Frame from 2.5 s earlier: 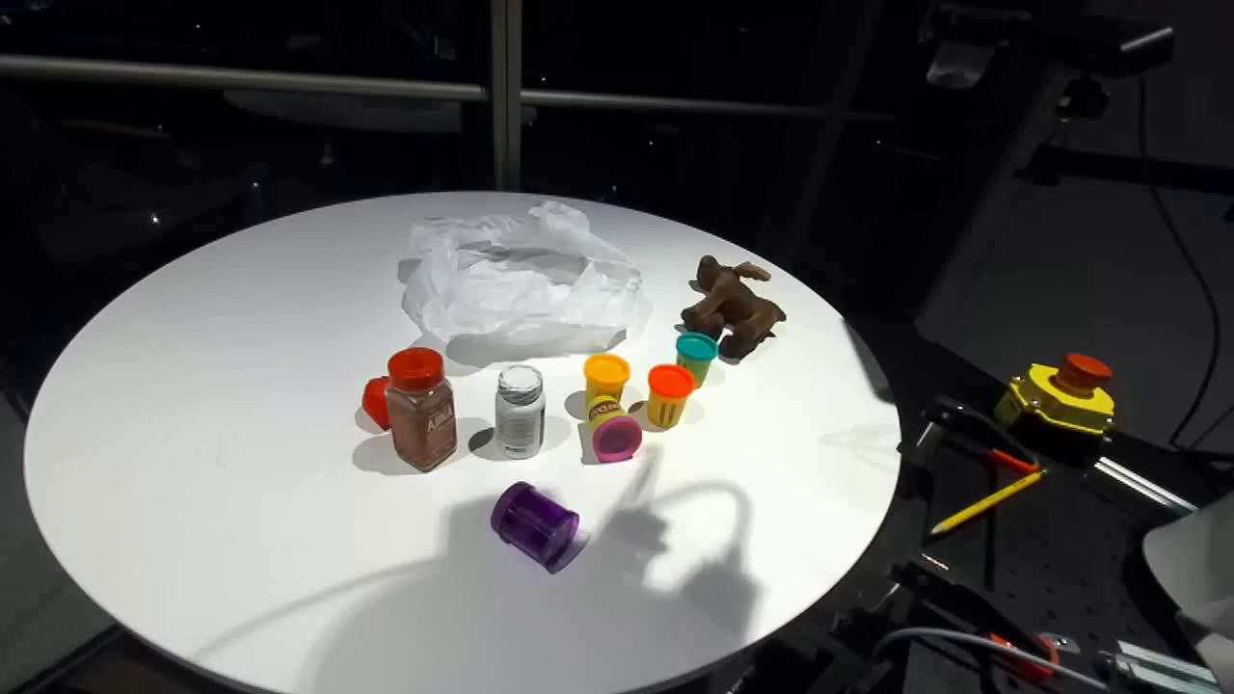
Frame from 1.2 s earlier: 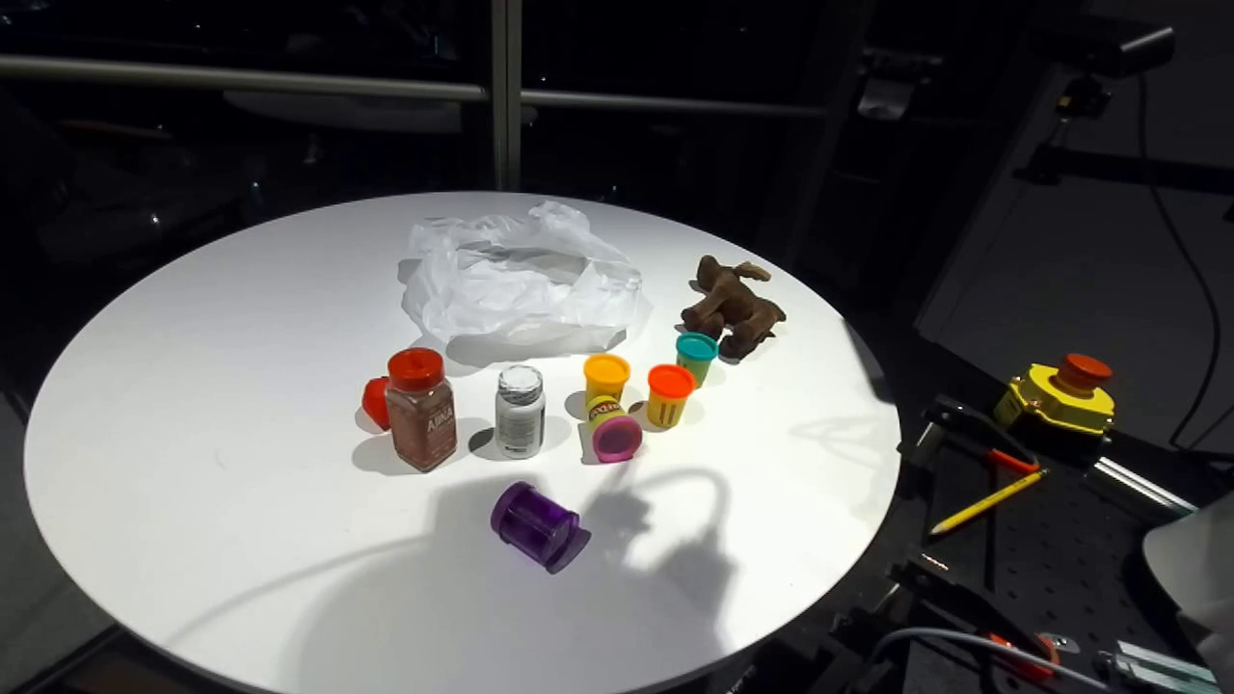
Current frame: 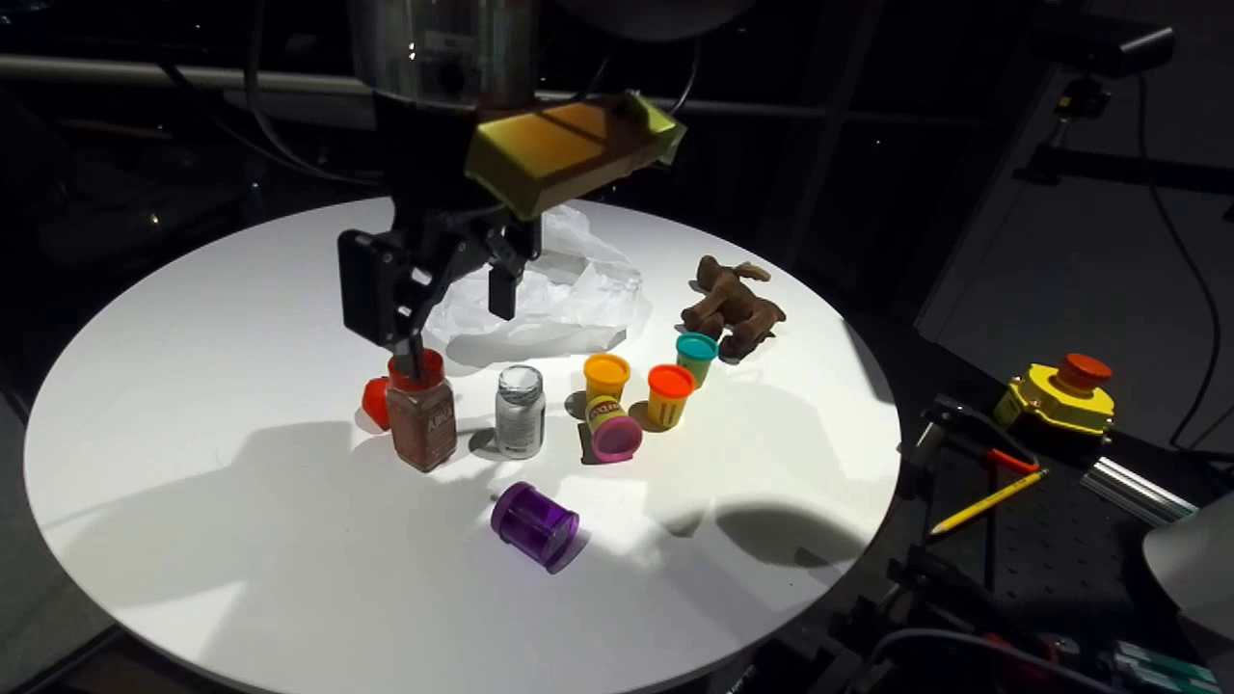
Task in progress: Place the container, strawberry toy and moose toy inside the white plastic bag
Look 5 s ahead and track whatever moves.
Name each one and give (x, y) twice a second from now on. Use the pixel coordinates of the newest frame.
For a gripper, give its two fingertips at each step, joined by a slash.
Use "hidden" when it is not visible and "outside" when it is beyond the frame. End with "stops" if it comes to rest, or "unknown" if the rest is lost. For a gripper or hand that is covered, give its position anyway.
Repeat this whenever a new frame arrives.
spice jar with red lid: (420, 411) (420, 411) (420, 411) (416, 402) (422, 304) (487, 193) (510, 218) (533, 243) (553, 268) (577, 278) (577, 278)
gripper: (498, 313)/(417, 368) (469, 340)/(391, 397) (446, 354)/(378, 403) (435, 362)/(394, 392) (441, 247)/(399, 272) (509, 154)/(474, 169) (552, 201)/(521, 211) (553, 221)/(522, 227) (560, 200)/(503, 209) (460, 157)/(372, 173) (434, 319)/(357, 370)

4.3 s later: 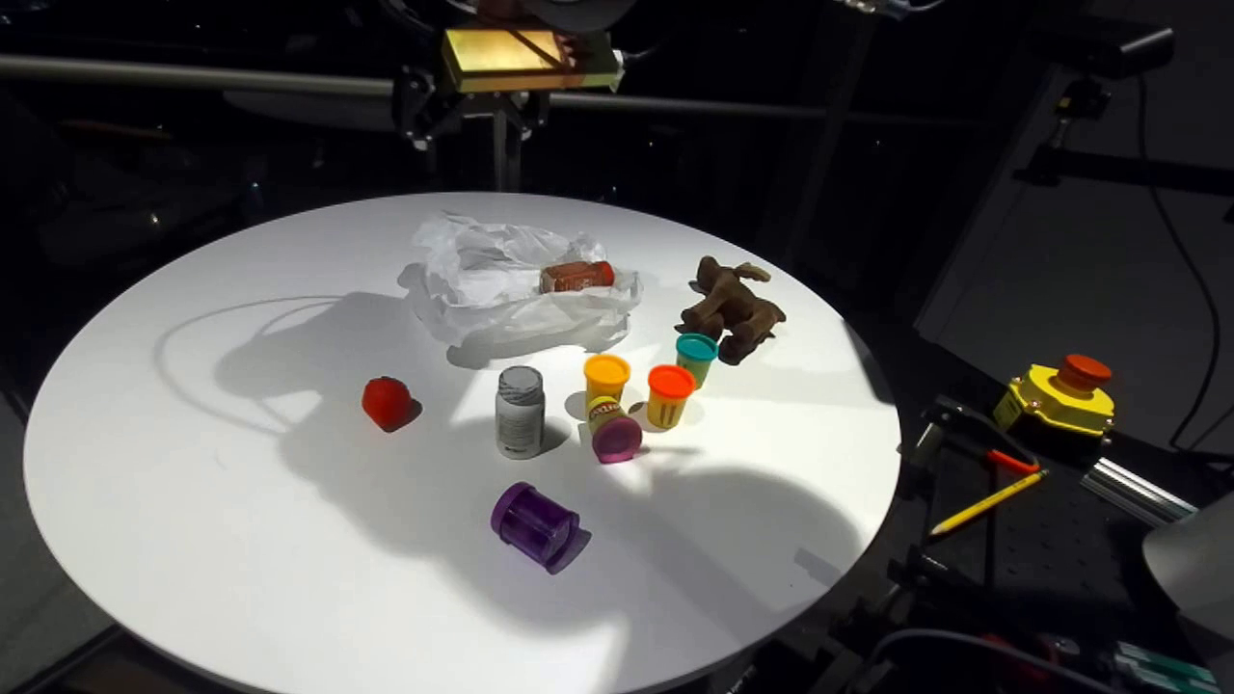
red strawberry toy: (386, 401) (386, 401) (386, 401) (386, 401) (388, 399) (390, 378) (402, 288) (492, 256) (527, 283) (529, 294) (528, 295)
gripper: (507, 153)/(431, 163) (418, 266)/(327, 307) (456, 358)/(395, 411) (437, 353)/(374, 403) (431, 372)/(368, 418) (411, 382)/(377, 405) (410, 279)/(376, 299) (508, 244)/(481, 261) (543, 268)/(514, 285) (528, 218)/(469, 243) (503, 236)/(418, 268)

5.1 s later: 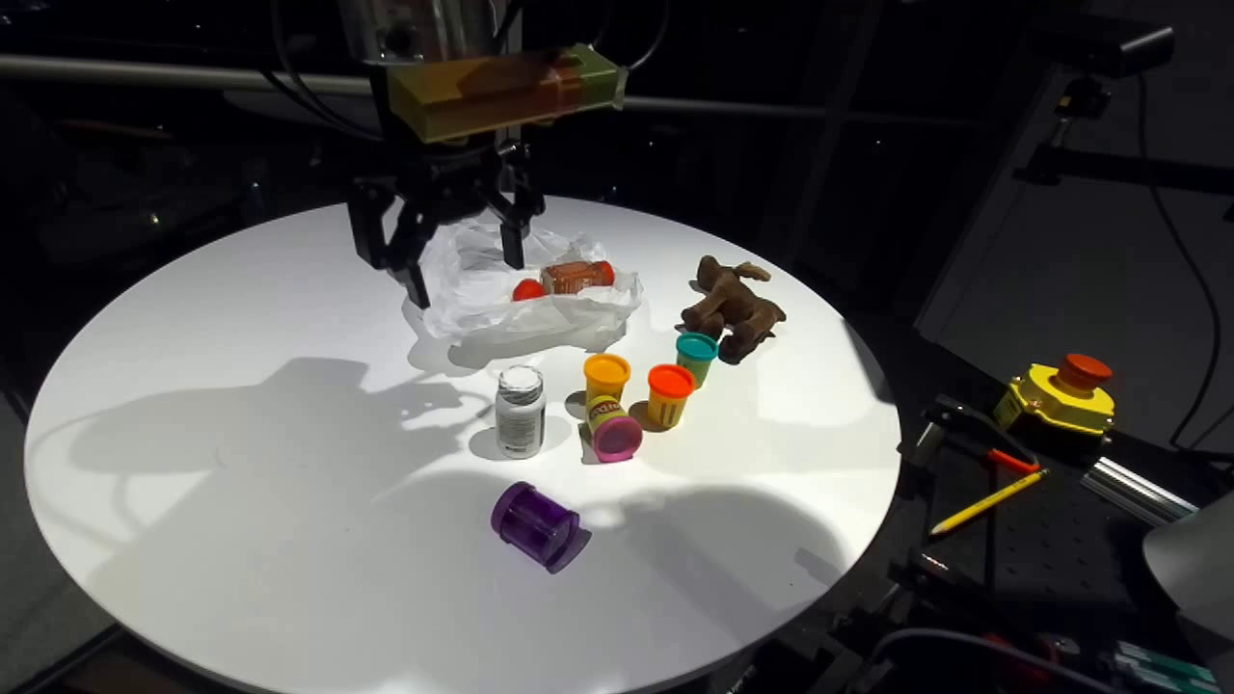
clear bottle with white label: (519, 411) (519, 411) (519, 411) (512, 380) (497, 275) (505, 249) (506, 250) (495, 257) (492, 266) (492, 266) hidden
gripper: (513, 265)/(428, 302) (567, 348)/(493, 395) (558, 365)/(490, 405) (542, 380)/(503, 401) (516, 250)/(475, 263) (532, 214)/(496, 223) (524, 233)/(491, 241) (513, 241)/(480, 248) (508, 192)/(442, 203) (523, 224)/(444, 247) (593, 336)/(529, 376)

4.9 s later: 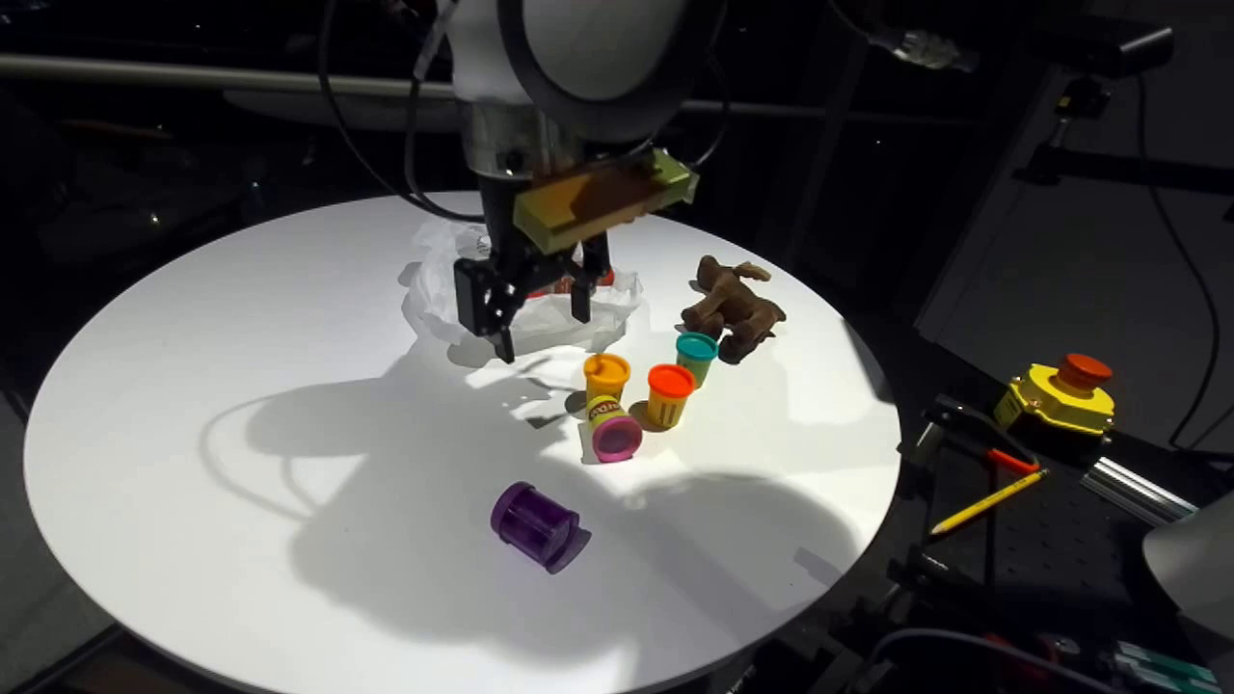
Play-Doh tub with yellow-orange lid: (605, 382) (605, 382) (605, 382) (605, 382) (605, 382) (607, 382) (602, 359) (533, 232) (512, 239) (498, 276) (496, 287)
gripper: (577, 318)/(509, 355) (619, 341)/(563, 382) (647, 336)/(594, 375) (639, 334)/(584, 362) (628, 347)/(573, 371) (635, 366)/(593, 389) (630, 363)/(602, 379) (561, 224)/(527, 237) (533, 231)/(499, 242) (520, 274)/(488, 285) (517, 248)/(455, 262)

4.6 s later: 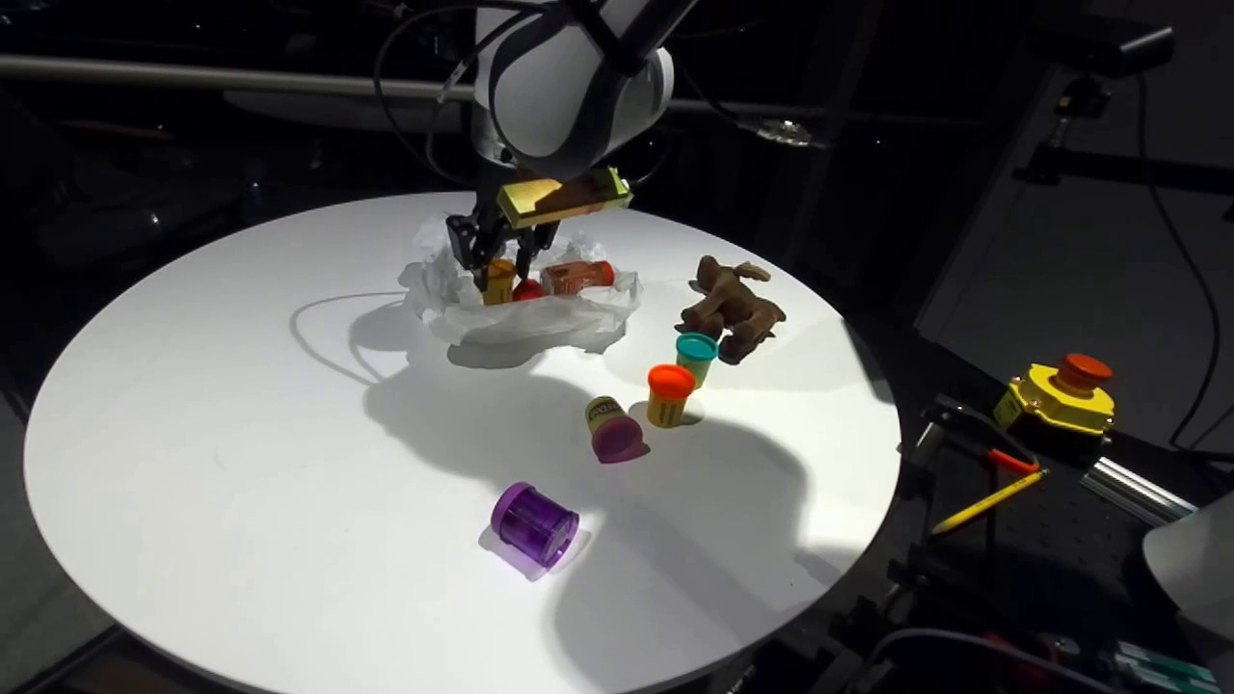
translucent purple container: (534, 524) (534, 524) (534, 524) (536, 520) (540, 513) (543, 503) (546, 417) (549, 329) (553, 241) hidden hidden
gripper: (519, 275)/(483, 286) (508, 237)/(443, 251) (493, 278)/(407, 318) (559, 433)/(493, 512) (571, 476)/(523, 558) (560, 493)/(537, 535) (525, 301)/(498, 325) (562, 200)/(536, 215) (568, 241)/(543, 255) (559, 221)/(511, 240) (549, 198)/(490, 219)

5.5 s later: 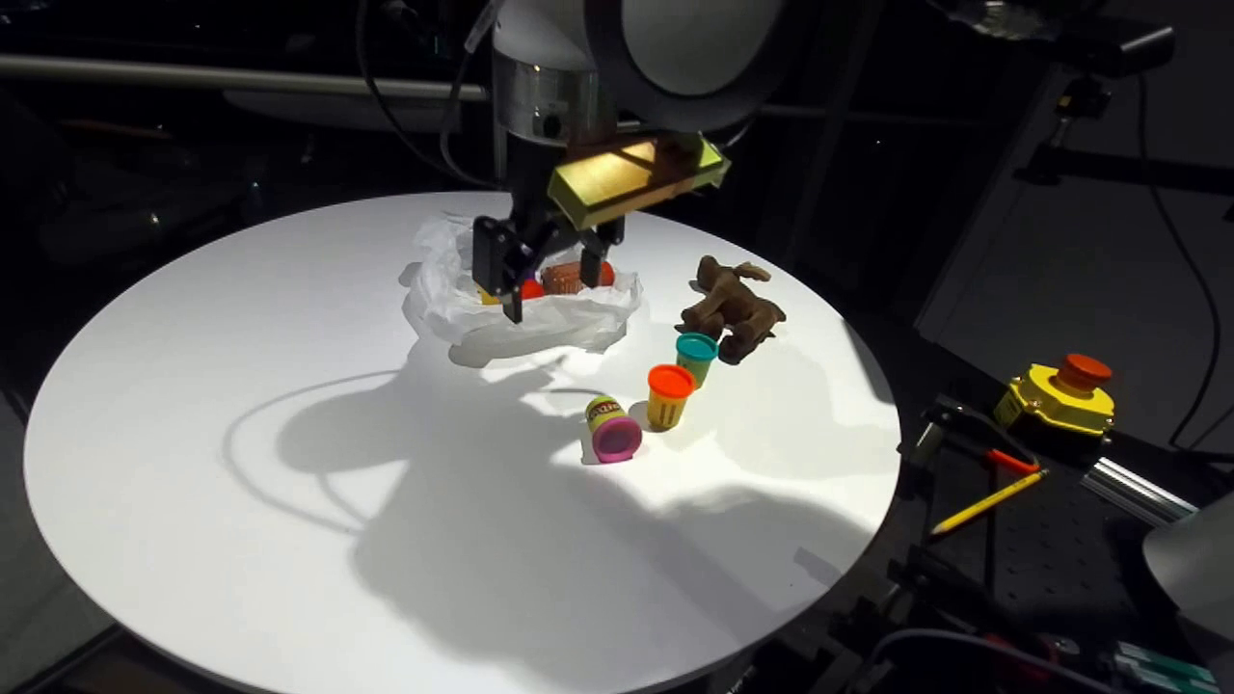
Play-Doh tub with magenta lid: (613, 430) (613, 430) (613, 430) (613, 430) (612, 433) (576, 316) (550, 229) (549, 254) (556, 287) (565, 295) (565, 295)
gripper: (586, 285)/(518, 318) (653, 400)/(580, 444) (658, 413)/(583, 449) (652, 409)/(581, 432) (631, 434)/(592, 443) (582, 342)/(540, 347) (563, 218)/(525, 220) (565, 257)/(533, 262) (557, 239)/(501, 250) (591, 230)/(517, 248) (698, 303)/(622, 338)

